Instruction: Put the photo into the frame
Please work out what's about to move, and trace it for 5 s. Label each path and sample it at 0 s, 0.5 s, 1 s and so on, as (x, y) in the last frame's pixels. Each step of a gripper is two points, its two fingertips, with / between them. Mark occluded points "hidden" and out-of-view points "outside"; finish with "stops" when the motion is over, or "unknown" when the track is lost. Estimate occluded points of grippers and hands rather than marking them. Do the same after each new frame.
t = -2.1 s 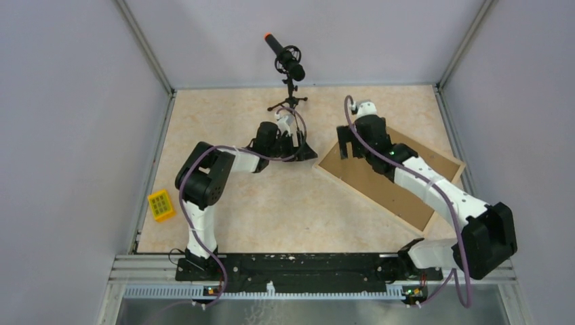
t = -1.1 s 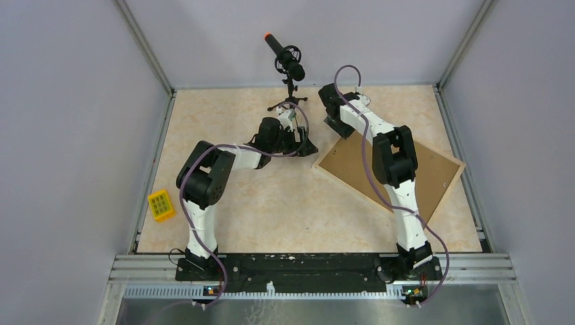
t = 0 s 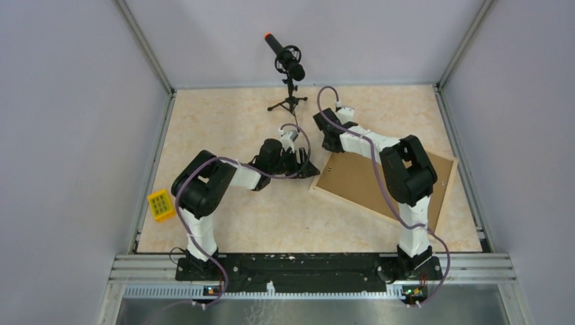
robot's right gripper: (333, 147)/(334, 147) (327, 151)/(339, 153) (323, 168)/(330, 170) (322, 165)/(327, 168) (323, 163)/(327, 168) (325, 164)/(330, 170) (323, 163)/(327, 168) (323, 159)/(326, 165) (322, 159)/(327, 164) (330, 150)/(344, 156) (321, 157)/(329, 160)

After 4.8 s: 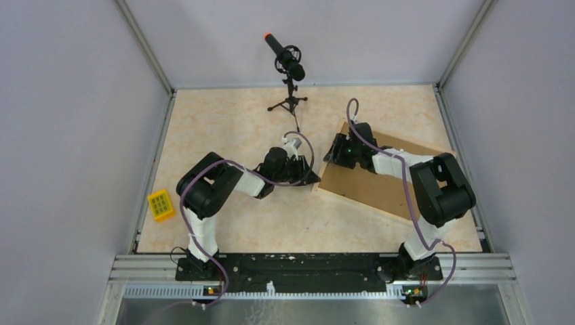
robot's left gripper: (316, 180)/(320, 179) (316, 180)/(320, 179) (317, 180)/(321, 180) (317, 180)/(321, 180) (316, 180)/(322, 180) (302, 179)/(317, 180) (289, 176)/(305, 175) (285, 175)/(301, 173) (281, 174)/(297, 172) (280, 174)/(294, 171) (273, 177)/(287, 172)
robot's right gripper: (325, 159)/(335, 162) (320, 157)/(328, 160) (328, 160)/(336, 164) (322, 161)/(328, 164) (322, 155)/(334, 160) (325, 150)/(341, 155) (330, 152)/(335, 152) (329, 152)/(333, 152) (332, 164)/(336, 163) (332, 175)/(334, 172) (335, 191)/(336, 188)

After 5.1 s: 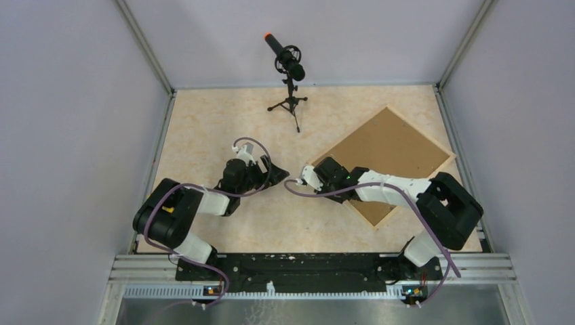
wooden picture frame: (383, 164) (383, 164) (383, 164) (383, 164) (381, 168) (377, 176) (377, 176) (376, 176) (364, 180) (364, 186) (366, 187)
robot's left gripper: (275, 178)/(288, 172) (290, 174)/(302, 172) (299, 167)/(312, 165) (313, 181)/(325, 179) (314, 175)/(323, 172) (306, 169)/(318, 167) (309, 137)/(326, 139) (319, 142)/(335, 148) (307, 167)/(316, 169) (309, 195)/(317, 196) (313, 196)/(318, 196)
robot's right gripper: (336, 195)/(337, 191) (345, 203)/(353, 184) (342, 173)/(369, 168) (336, 199)/(358, 196) (325, 199)/(335, 196) (310, 197)/(331, 193) (377, 173)/(399, 187) (402, 193)/(421, 211) (393, 183)/(415, 196) (384, 154)/(408, 161) (328, 201)/(334, 202)

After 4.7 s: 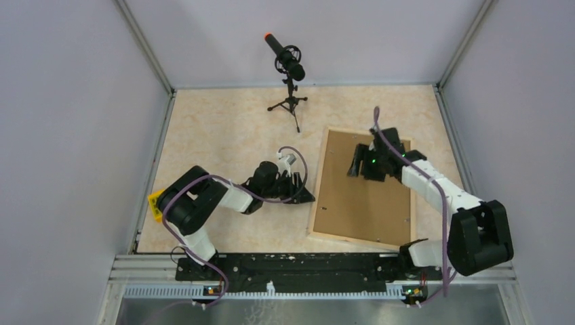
robot's left gripper: (308, 198)/(315, 198) (314, 197)/(317, 197) (314, 197)/(317, 197) (312, 194)/(315, 194) (312, 192)/(314, 192) (313, 193)/(315, 192) (313, 193)/(315, 192) (313, 193)/(315, 192) (314, 184)/(320, 184) (320, 167)/(326, 168) (320, 167)/(324, 168)
robot's right gripper: (349, 174)/(364, 177) (322, 209)/(325, 210) (323, 206)/(326, 208) (320, 202)/(323, 204) (315, 191)/(318, 193) (323, 196)/(327, 199) (314, 197)/(316, 199) (316, 188)/(322, 191) (337, 151)/(348, 157) (331, 142)/(337, 146) (328, 143)/(332, 145)

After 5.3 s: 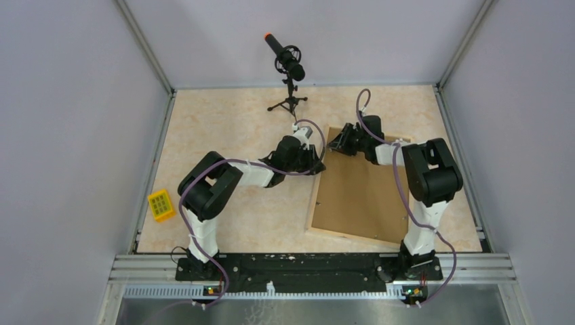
wooden picture frame: (363, 185) (363, 185) (363, 185) (363, 185) (363, 185) (363, 185) (369, 177) (375, 177) stops
robot's left gripper: (320, 167)/(324, 167) (320, 167)/(324, 167) (321, 167)/(324, 167) (321, 167)/(324, 167) (301, 174)/(311, 174) (312, 176)/(322, 176) (321, 178)/(330, 177) (367, 217)/(376, 220) (327, 188)/(343, 190) (306, 161)/(318, 161) (309, 166)/(316, 166)
robot's right gripper: (328, 146)/(331, 148) (329, 147)/(333, 149) (325, 146)/(328, 149) (324, 146)/(328, 148) (357, 138)/(377, 146) (410, 179)/(427, 196) (400, 166)/(415, 181) (393, 128)/(407, 140) (379, 130)/(397, 140) (344, 149)/(354, 155) (326, 157)/(330, 160)

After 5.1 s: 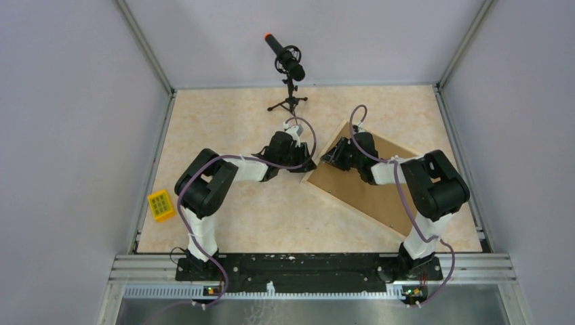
robot's left gripper: (309, 166)/(316, 166) (310, 167)/(316, 166) (310, 166)/(316, 166) (296, 162)/(308, 161) (269, 172)/(285, 172) (263, 183)/(280, 182) (263, 183)/(280, 182) (261, 184)/(278, 183) (270, 183)/(286, 180) (271, 190)/(287, 186) (270, 190)/(286, 187)
robot's right gripper: (322, 158)/(326, 160) (318, 156)/(321, 158) (316, 155)/(320, 158) (322, 145)/(340, 148) (338, 199)/(356, 189) (344, 209)/(349, 205) (343, 200)/(346, 198) (351, 138)/(354, 138) (338, 130)/(343, 130) (327, 199)/(344, 192) (336, 201)/(344, 196)

